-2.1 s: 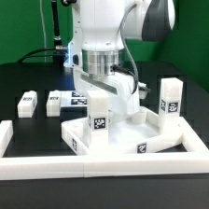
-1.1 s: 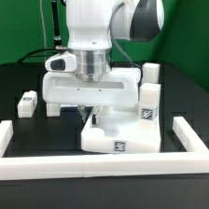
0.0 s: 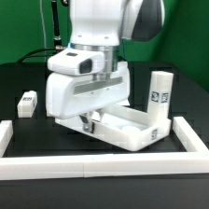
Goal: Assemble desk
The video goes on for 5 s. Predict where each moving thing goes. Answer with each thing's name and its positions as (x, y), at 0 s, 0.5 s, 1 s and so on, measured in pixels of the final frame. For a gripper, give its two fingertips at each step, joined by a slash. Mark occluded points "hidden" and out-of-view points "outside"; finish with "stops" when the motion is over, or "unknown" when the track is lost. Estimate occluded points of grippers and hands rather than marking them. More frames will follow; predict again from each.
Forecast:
white desk top with two attached legs: (112, 121) (103, 122) (94, 122) (103, 124) (112, 125) (126, 128) (129, 129) (129, 130) (130, 131) (132, 133) (132, 137)
gripper: (89, 129)/(91, 128) (97, 130)/(99, 129) (92, 137)/(92, 136) (107, 144)/(108, 143) (109, 143)/(109, 142) (134, 145)/(133, 144) (135, 146)/(135, 145) (129, 148)/(129, 147) (136, 150)/(136, 149) (136, 152)/(136, 150) (136, 156)/(134, 146)

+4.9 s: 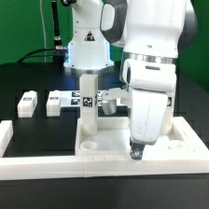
gripper: (136, 156)/(134, 146) (136, 158)/(133, 145) (135, 158)/(133, 145) (135, 158)/(133, 145) (131, 157)/(137, 146) (109, 122)/(119, 113) (101, 119)/(119, 112) (50, 110)/(79, 105) (41, 109)/(76, 107) outside/(34, 99) outside/(24, 101)

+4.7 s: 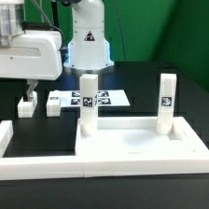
gripper: outside/(23, 100) outside/(26, 101) outside/(28, 102) (13, 102)/(40, 101) (17, 103)/(44, 103) (26, 102)/(53, 103) (26, 103)/(53, 103) (31, 103)/(57, 103) (35, 102)/(61, 102) (35, 101)/(61, 101) (32, 100)/(59, 98)

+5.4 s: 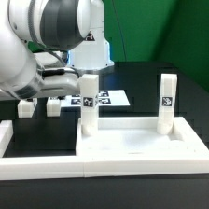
white desk leg: (54, 104) (54, 104) (54, 104) (54, 104) (56, 104) (58, 104) (62, 95) (70, 75) (77, 59) (86, 50) (100, 38)
gripper: (32, 99)/(59, 97) (42, 90)/(67, 88) (42, 93)/(68, 91) (46, 98)/(71, 96) (48, 102)/(68, 101) (52, 102)/(63, 101) (52, 102)/(63, 101) (56, 79)/(68, 77) (73, 57)/(85, 56) (83, 50)/(96, 49) (92, 39)/(105, 37)

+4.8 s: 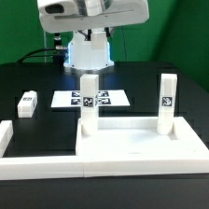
white desk leg: (99, 38) (103, 37) (110, 34) (126, 34) (147, 43) (159, 56) (167, 62) (166, 65) (166, 68) (165, 71) (164, 74)
gripper: (92, 37)/(106, 35) (97, 37)/(111, 35) (104, 27)/(118, 25) (117, 29)/(133, 28) (136, 34)/(152, 32) (155, 50)/(173, 47) (155, 54)/(171, 51) (156, 55)/(172, 53) (160, 59)/(173, 58) (154, 61)/(167, 60) (155, 63)/(168, 62)

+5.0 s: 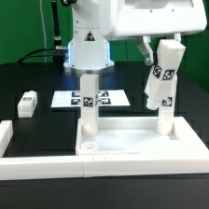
white desk leg: (164, 74) (152, 77) (175, 76) (177, 82) (179, 89) (181, 93) (185, 97) (183, 100) (180, 103) (182, 105) (189, 106)
gripper: (155, 63)/(168, 62) (142, 69)/(156, 65) (164, 67)/(180, 64) (160, 68)/(175, 66) (167, 83)/(181, 80) (168, 83)/(182, 81) (177, 87)/(189, 86) (166, 91)/(178, 90) (169, 95)/(180, 92) (172, 98)/(184, 95) (185, 96)/(197, 93)

